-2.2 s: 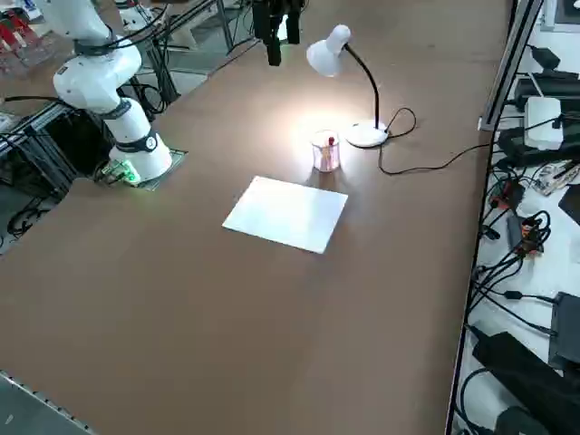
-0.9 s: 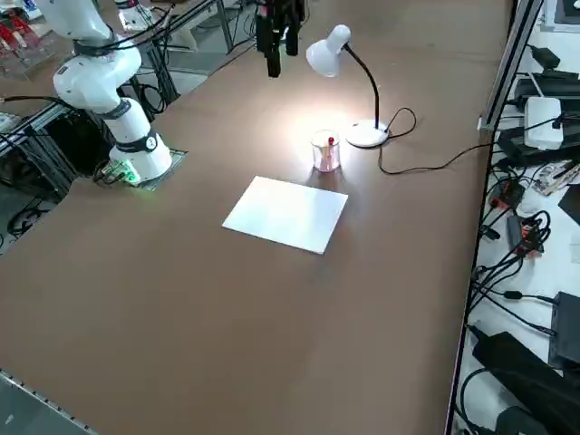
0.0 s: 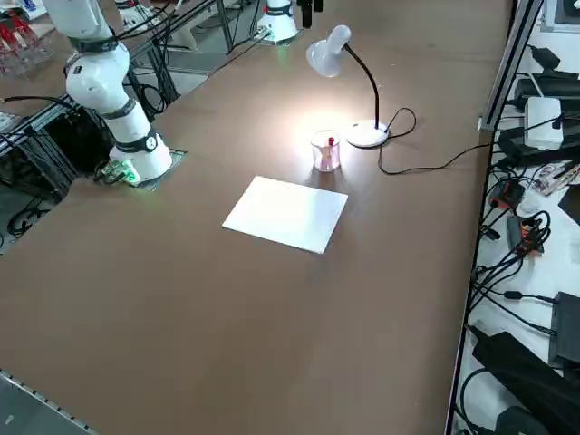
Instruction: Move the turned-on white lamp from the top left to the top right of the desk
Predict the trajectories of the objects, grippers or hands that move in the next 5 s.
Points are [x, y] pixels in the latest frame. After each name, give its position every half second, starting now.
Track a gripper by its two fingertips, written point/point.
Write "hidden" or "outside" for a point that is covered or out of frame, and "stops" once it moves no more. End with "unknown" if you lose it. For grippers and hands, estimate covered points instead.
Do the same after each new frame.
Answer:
white gooseneck desk lamp: [349, 87] [349, 87] [349, 87] [349, 87] [349, 87] [349, 87] [359, 91] [369, 96] [366, 119] [323, 201] [308, 225]
gripper: [307, 28]/[319, 12] [326, 22]/[340, 8] [333, 32]/[347, 20] [332, 39]/[345, 27] [337, 46]/[350, 33] [339, 51]/[351, 40] [344, 50]/[354, 40] [362, 38]/[379, 25] [361, 74]/[391, 58] [322, 158]/[356, 147] [287, 191]/[324, 181]

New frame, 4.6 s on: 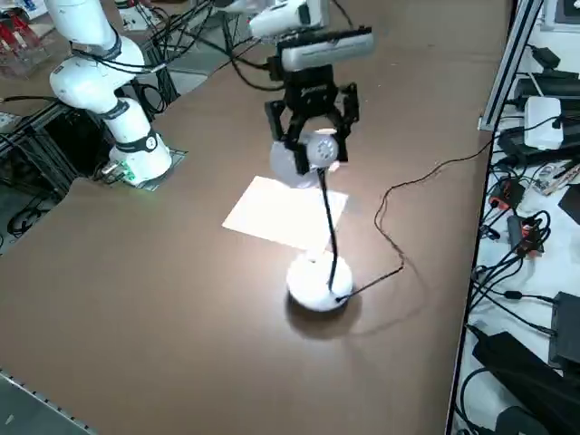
white gooseneck desk lamp: [312, 222] [307, 226] [316, 228] [324, 229] [317, 229] [310, 230] [308, 230] [311, 229] stops
gripper: [307, 173]/[342, 163] [293, 189]/[329, 178] [314, 183]/[348, 166] [302, 192]/[335, 174] [293, 192]/[324, 175] [291, 194]/[322, 178] [290, 194]/[323, 178] [290, 190]/[322, 175] [291, 186]/[323, 173] [293, 185]/[325, 171] [294, 178]/[334, 161]

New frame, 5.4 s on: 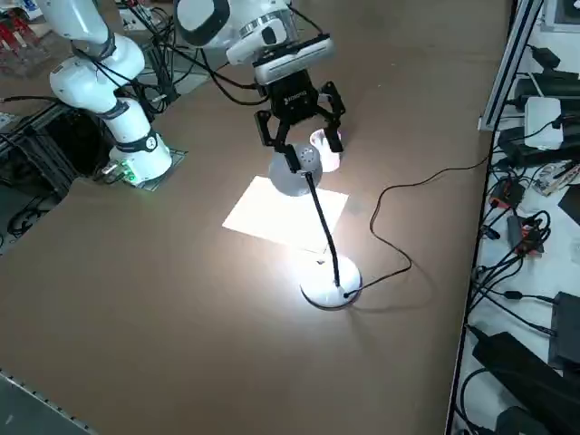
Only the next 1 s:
gripper: [296, 173]/[339, 154] [273, 137]/[322, 121] [248, 105]/[284, 82]

